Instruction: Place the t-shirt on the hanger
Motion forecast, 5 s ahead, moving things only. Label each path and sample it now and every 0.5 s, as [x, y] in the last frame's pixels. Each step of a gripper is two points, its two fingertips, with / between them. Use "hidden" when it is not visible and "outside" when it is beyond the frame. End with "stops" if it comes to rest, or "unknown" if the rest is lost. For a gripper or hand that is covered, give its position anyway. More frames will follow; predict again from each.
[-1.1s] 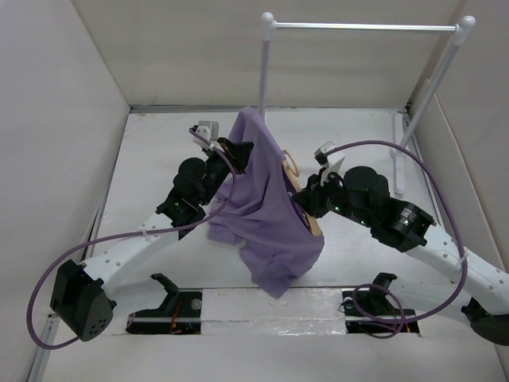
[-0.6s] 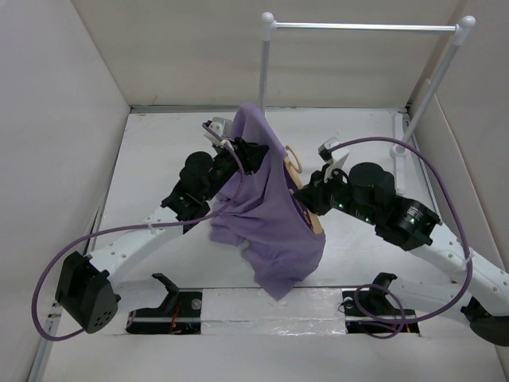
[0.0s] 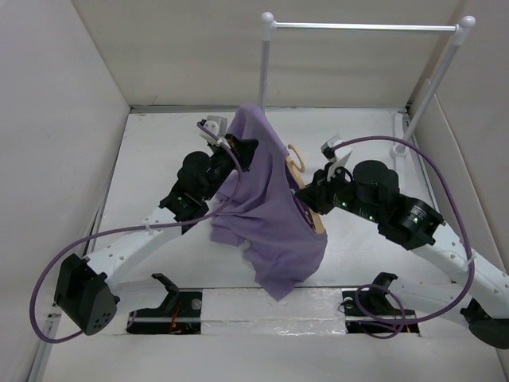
purple t-shirt: [269, 209] [275, 211] [275, 212] [275, 211] [281, 187] [294, 150] [307, 182] [317, 174] [343, 154] [370, 134] [379, 124]
wooden hanger: [291, 171] [297, 167] [295, 168] [295, 168] [298, 144] [309, 102] [316, 126] [339, 114] [381, 86] [414, 56] [427, 52]
robot's left gripper: [254, 139]/[254, 139] [288, 172]/[295, 178] [279, 160]/[288, 165] [280, 153]/[280, 153] [251, 119]/[251, 119] [248, 55]/[248, 55] [274, 88]/[279, 89] [260, 112]/[267, 113] [252, 168]/[254, 168] [250, 191]/[251, 192] [259, 194]/[260, 195]
robot's right gripper: [296, 191]/[298, 189] [300, 187]/[303, 185] [298, 188]/[301, 186] [300, 188]/[303, 186] [302, 191]/[305, 190] [322, 136]/[325, 134] [332, 148]/[335, 146] [343, 136]/[347, 135] [381, 109]/[385, 110] [409, 64]/[412, 65] [417, 65]/[420, 67]

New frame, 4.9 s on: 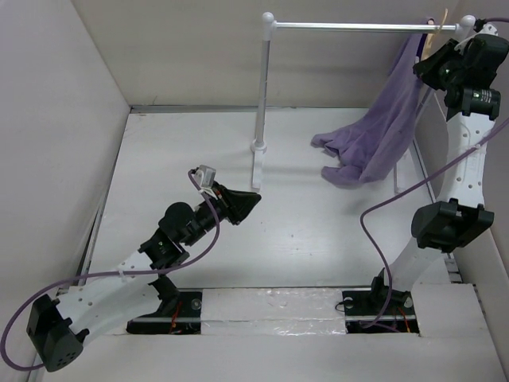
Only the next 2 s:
robot's left gripper: [257, 193]/[258, 194] [259, 194]/[262, 195] [243, 188]/[254, 190] [225, 167]/[242, 168] [191, 157]/[207, 157]
robot's right gripper: [417, 63]/[420, 65] [416, 68]/[421, 71] [423, 58]/[447, 74] [378, 134]/[397, 128] [405, 187]/[436, 168]

